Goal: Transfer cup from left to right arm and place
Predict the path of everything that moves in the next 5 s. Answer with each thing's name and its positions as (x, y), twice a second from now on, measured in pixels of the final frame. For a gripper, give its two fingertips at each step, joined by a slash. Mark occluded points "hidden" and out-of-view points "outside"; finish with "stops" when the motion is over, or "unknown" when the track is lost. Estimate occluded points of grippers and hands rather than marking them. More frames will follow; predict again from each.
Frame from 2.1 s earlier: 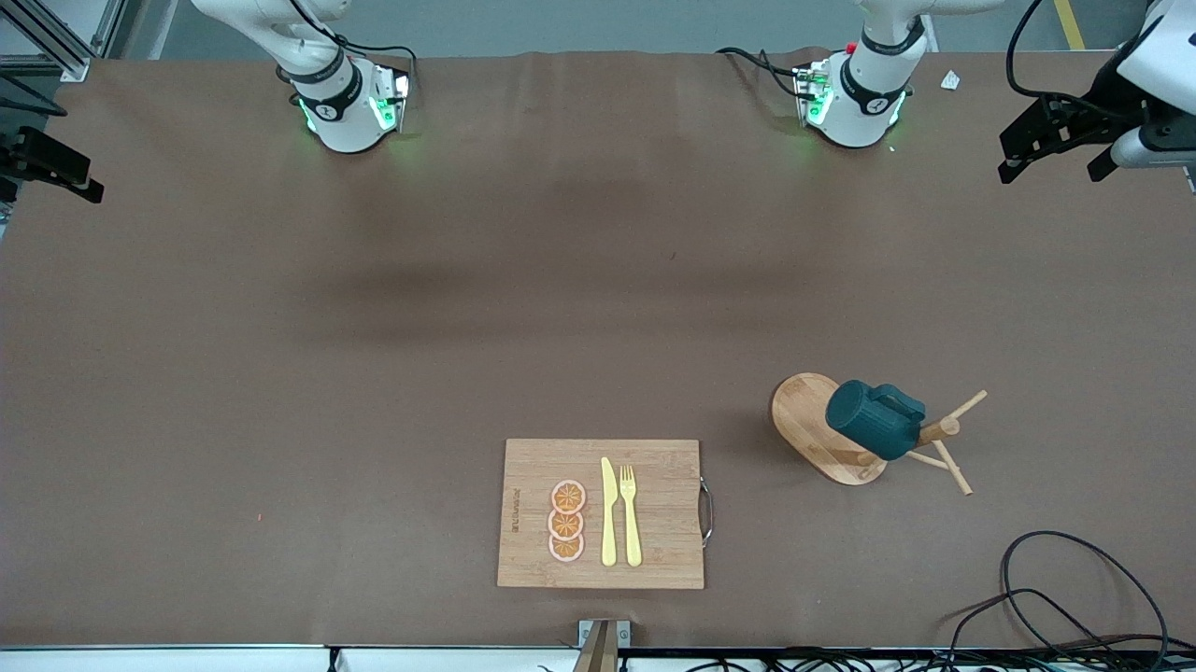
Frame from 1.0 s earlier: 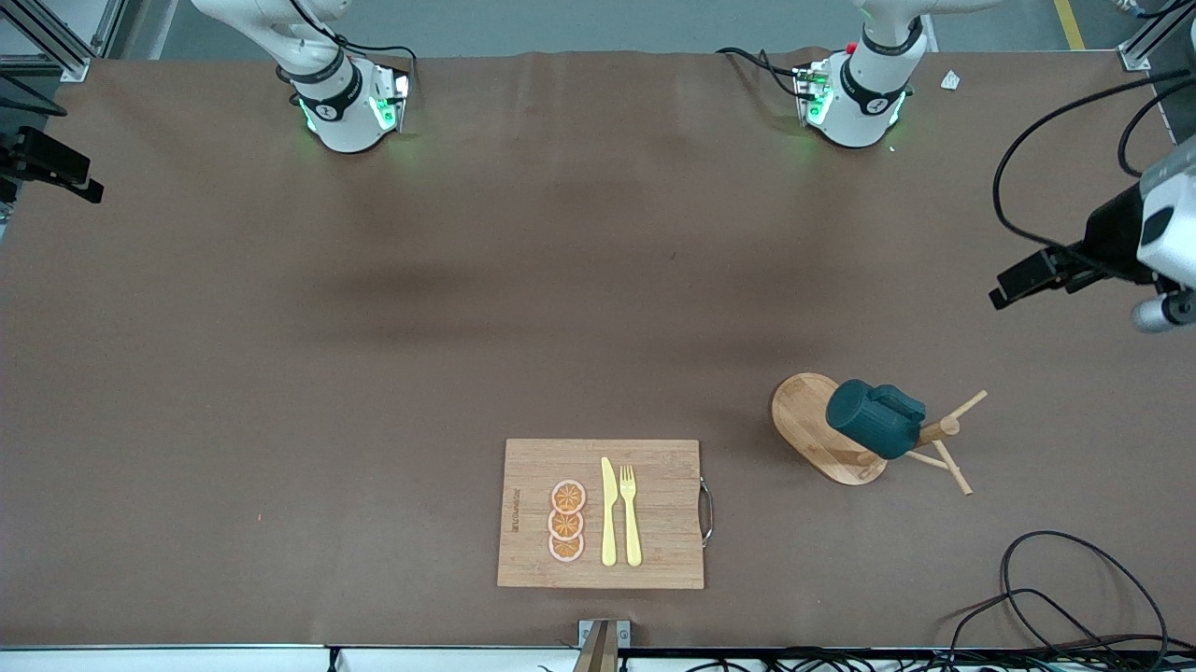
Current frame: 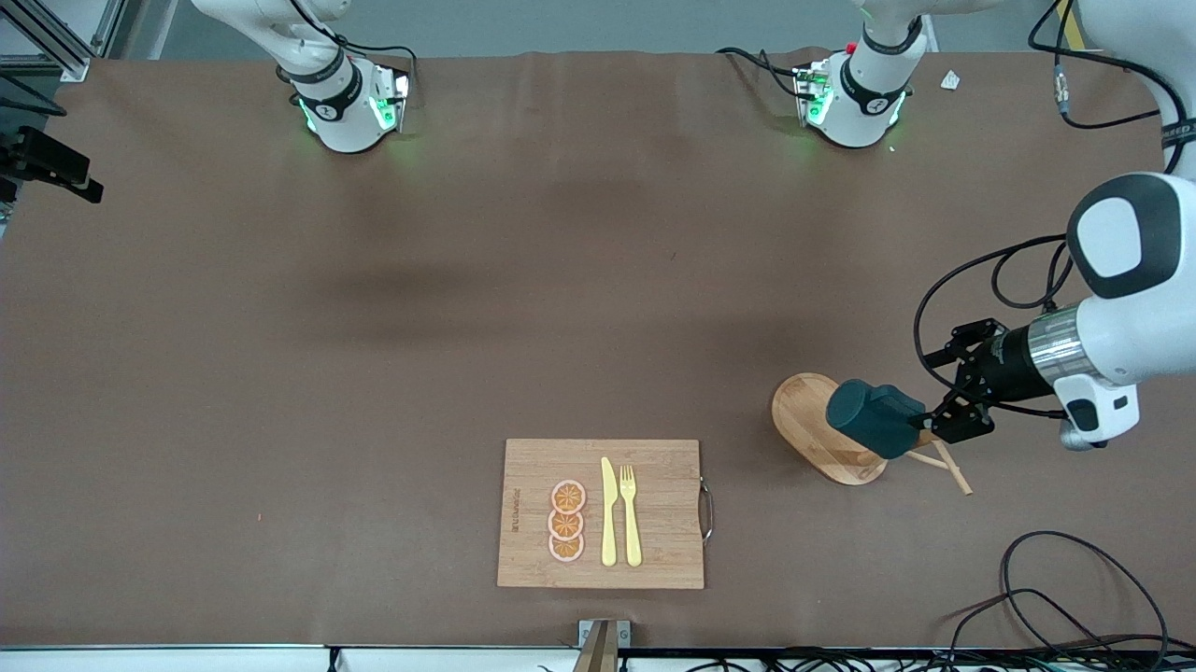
dark teal cup: (875, 418) (875, 418) (875, 418) (875, 418) (871, 415) (822, 383) (701, 334) (636, 335) (571, 335) (514, 335) (518, 329)
robot's left gripper: (915, 422)/(926, 366) (894, 439)/(903, 382) (882, 445)/(890, 388) (871, 441)/(879, 392) (872, 442)/(879, 393) (824, 411)/(836, 362) (680, 349)/(711, 311) (552, 312)/(599, 300) (516, 321)/(562, 324) (495, 329)/(536, 340) (499, 326)/(538, 337)

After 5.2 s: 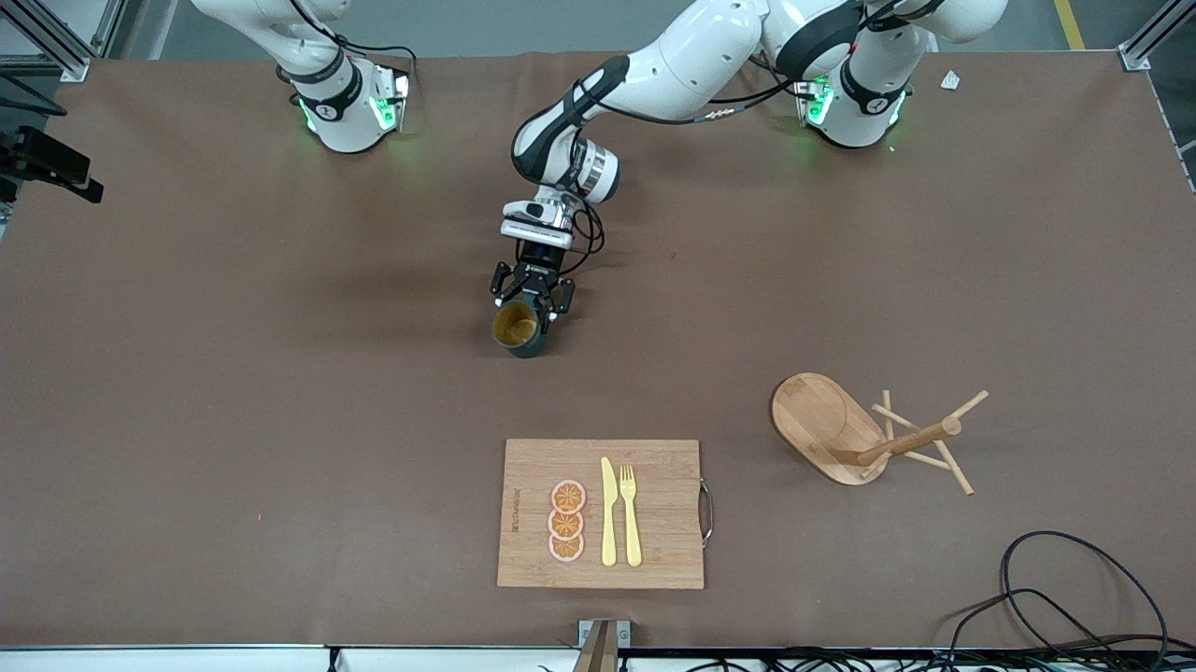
robot's left gripper: (500, 323)/(541, 333) (506, 292)/(553, 297) (527, 238)/(574, 227) (543, 217)/(591, 192) (626, 239)/(683, 207) (760, 289)/(824, 257) (903, 310)/(979, 288) (970, 280)/(1051, 272) (1028, 231)/(1111, 231) (1043, 219)/(1126, 216) (1042, 219)/(1125, 216)
robot's right gripper: (17, 195)/(98, 195) (11, 193)/(93, 194) (30, 229)/(107, 230) (56, 276)/(125, 282) (151, 290)/(204, 318) (316, 287)/(356, 328) (426, 288)/(458, 327) (468, 297)/(500, 331) (494, 298)/(528, 327) (503, 309)/(520, 320) (488, 318)/(490, 319)

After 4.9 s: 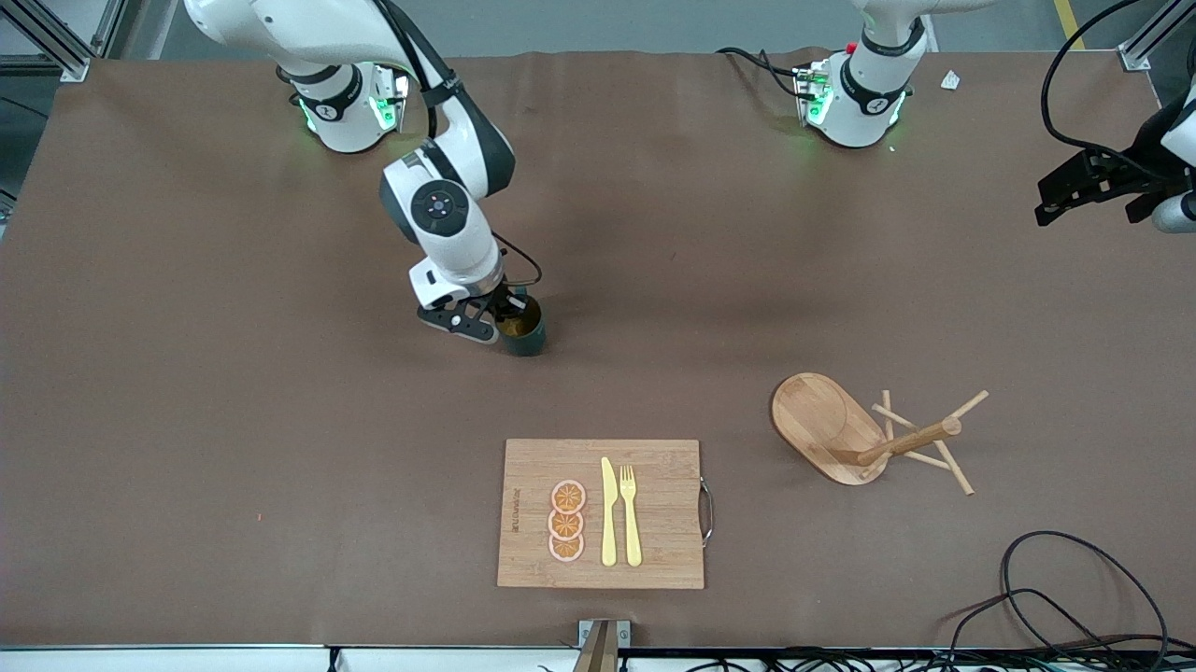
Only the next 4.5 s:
dark teal cup: (520, 327) (440, 335) (336, 341) (289, 348) (277, 354) stops
robot's left gripper: (1042, 219)/(1125, 216) (1041, 219)/(1124, 216) (1039, 219)/(1122, 217) (1036, 220)/(1119, 217) (1036, 221)/(1118, 218) (1034, 222)/(1116, 219) (1033, 222)/(1115, 219) (1035, 218)/(1117, 215) (1040, 208)/(1124, 205) (1008, 208)/(1093, 210)
robot's right gripper: (498, 315)/(501, 316) (415, 335)/(418, 335) (309, 355)/(311, 353) (261, 367)/(262, 365) (255, 370)/(257, 368) (253, 368)/(255, 364) (235, 377)/(260, 343) (183, 360)/(236, 331) (153, 311)/(214, 308) (93, 288)/(165, 285)

